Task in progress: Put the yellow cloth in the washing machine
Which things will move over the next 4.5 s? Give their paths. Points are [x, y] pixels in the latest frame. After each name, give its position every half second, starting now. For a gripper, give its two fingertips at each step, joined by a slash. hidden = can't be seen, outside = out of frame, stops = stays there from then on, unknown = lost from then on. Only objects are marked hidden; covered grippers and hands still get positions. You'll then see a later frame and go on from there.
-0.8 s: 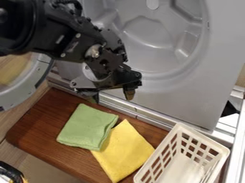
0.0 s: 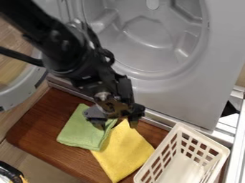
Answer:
yellow cloth: [121, 150] [121, 150] [121, 150] [124, 137] [129, 117] [133, 96] [140, 77] [147, 63] stops
green cloth: [87, 127] [87, 127] [87, 127] [88, 128] [92, 129] [95, 130] [97, 131] stops
black robot gripper: [102, 130]/[134, 128] [111, 141]/[140, 139] [118, 147]/[142, 145] [122, 135]/[142, 134] [126, 111]/[141, 110] [129, 88]/[141, 86] [135, 66]/[144, 64] [144, 54]/[153, 52] [142, 59]/[160, 56] [136, 60]/[163, 56]

